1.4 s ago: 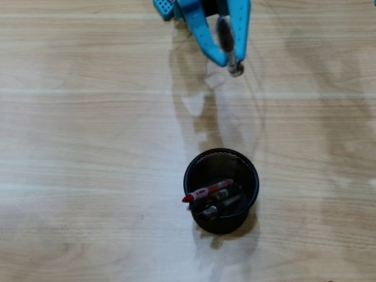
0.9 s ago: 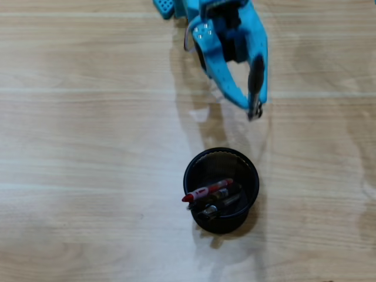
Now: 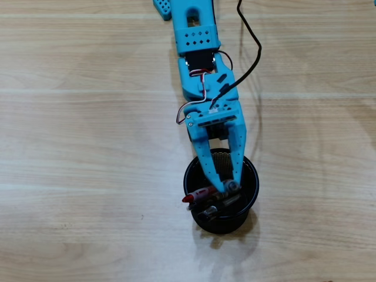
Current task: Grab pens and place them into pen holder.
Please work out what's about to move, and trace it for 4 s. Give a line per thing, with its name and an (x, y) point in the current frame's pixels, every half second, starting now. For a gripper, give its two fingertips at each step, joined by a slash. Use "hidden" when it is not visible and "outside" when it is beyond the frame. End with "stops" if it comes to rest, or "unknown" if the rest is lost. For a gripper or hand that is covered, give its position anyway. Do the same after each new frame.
gray and black pen: (232, 186) (230, 203) stops
blue robot gripper: (222, 191)/(237, 186) (217, 179)/(243, 173) (203, 101)/(215, 101) (184, 71)/(189, 73) (177, 59)/(179, 59) (179, 61)/(181, 60) (182, 66)/(183, 65) stops

